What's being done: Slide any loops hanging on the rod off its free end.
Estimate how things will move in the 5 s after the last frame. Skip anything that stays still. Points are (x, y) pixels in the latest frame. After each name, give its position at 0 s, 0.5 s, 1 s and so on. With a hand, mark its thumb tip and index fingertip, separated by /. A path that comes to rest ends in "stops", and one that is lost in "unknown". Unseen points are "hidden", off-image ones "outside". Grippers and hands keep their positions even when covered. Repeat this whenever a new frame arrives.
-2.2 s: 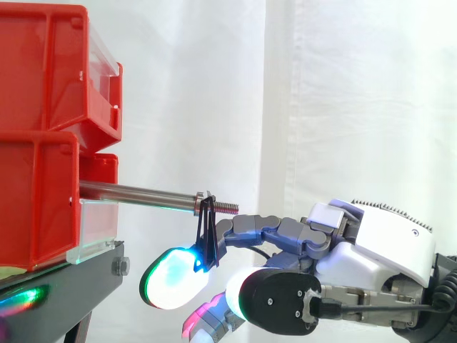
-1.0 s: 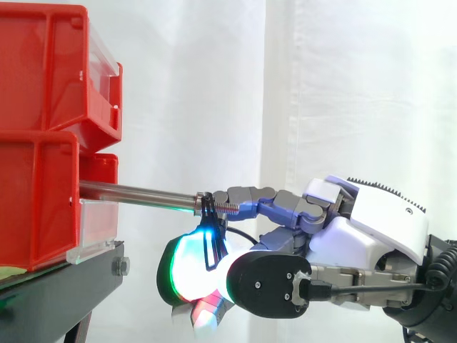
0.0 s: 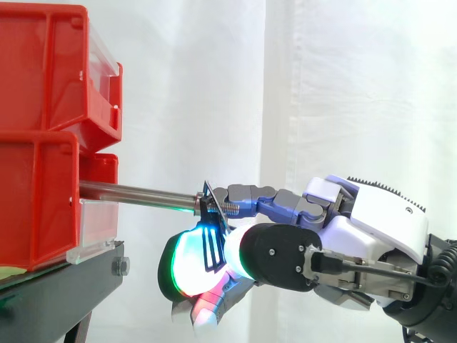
black rectangular loop: (208, 234) (207, 234) (207, 234) (209, 233) (208, 233) (201, 235) (202, 234) (206, 229) (213, 217) (241, 273) (274, 283)
black round loop: (214, 229) (213, 229) (214, 228) (215, 228) (215, 228) (210, 229) (210, 227) (211, 222) (226, 204) (244, 259) (275, 267)
black triangular loop: (221, 215) (221, 222) (221, 223) (221, 223) (221, 224) (222, 225) (223, 224) (226, 220) (236, 202) (255, 254) (288, 266)
threaded steel rod: (159, 199) (159, 199) (159, 199) (159, 199) (159, 199) (159, 199) (159, 199) (159, 199) (156, 199) (163, 212) (163, 214)
robot hand with glowing fingertips: (228, 249)/(193, 281) (232, 238)/(190, 281) (231, 235)/(192, 282) (229, 234)/(194, 282) (226, 241)/(195, 282) (217, 270)/(194, 286) (217, 270)/(196, 284) (222, 258)/(204, 277) (231, 239)/(215, 269) (260, 286)/(247, 319) (293, 278)/(287, 315)

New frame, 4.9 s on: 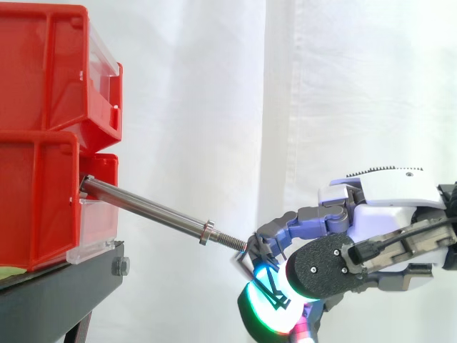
black rectangular loop: (261, 281) (327, 292) (338, 295) (349, 298) (348, 287) (343, 269) (361, 264) (362, 257) (364, 250) (345, 248) (330, 246)
black round loop: (264, 267) (323, 267) (332, 273) (341, 279) (341, 271) (336, 255) (349, 242) (347, 240) (346, 239) (348, 241) (350, 243)
black triangular loop: (275, 262) (341, 282) (354, 291) (366, 301) (367, 294) (361, 282) (358, 268) (363, 261) (368, 254) (371, 257) (371, 261)
robot hand with glowing fingertips: (283, 282)/(274, 317) (331, 264)/(338, 306) (338, 264)/(345, 304) (346, 265)/(351, 303) (343, 258)/(348, 298) (338, 241)/(343, 281) (348, 229)/(334, 257) (341, 224)/(338, 258) (333, 220)/(343, 259) (336, 223)/(344, 260) (340, 226)/(344, 261)

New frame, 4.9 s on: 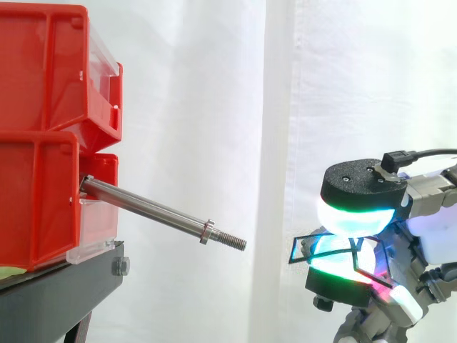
black rectangular loop: (329, 247) (333, 242) (335, 243) (333, 243) (334, 240) (336, 242) (328, 234) (340, 254) hidden hidden hidden
black round loop: (350, 243) (350, 241) (348, 240) (346, 237) (347, 235) (349, 236) (345, 227) (356, 242) (367, 243) (377, 241) (383, 238)
black triangular loop: (373, 259) (364, 265) (360, 263) (366, 261) (363, 259) (370, 258) (373, 243) (388, 248) hidden hidden hidden
robot hand with glowing fingertips: (339, 225)/(344, 261) (346, 227)/(344, 261) (344, 226)/(342, 258) (341, 222)/(343, 253) (345, 219)/(343, 248) (347, 219)/(347, 247) (339, 205)/(348, 236) (346, 218)/(355, 245) (343, 218)/(358, 246) (338, 215)/(360, 245) (335, 212)/(360, 242)

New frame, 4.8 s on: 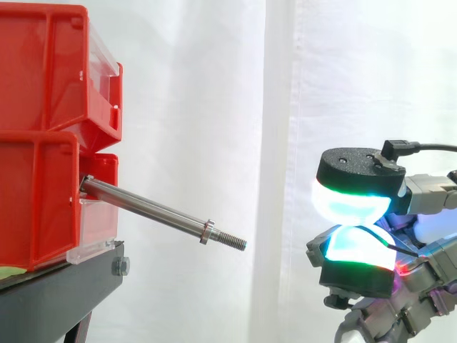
black round loop: (383, 239) (381, 237) (378, 231) (373, 222) (372, 223) stops
robot hand with glowing fingertips: (336, 214)/(361, 244) (334, 211)/(359, 240) (332, 204)/(355, 233) (328, 195)/(350, 225) stops

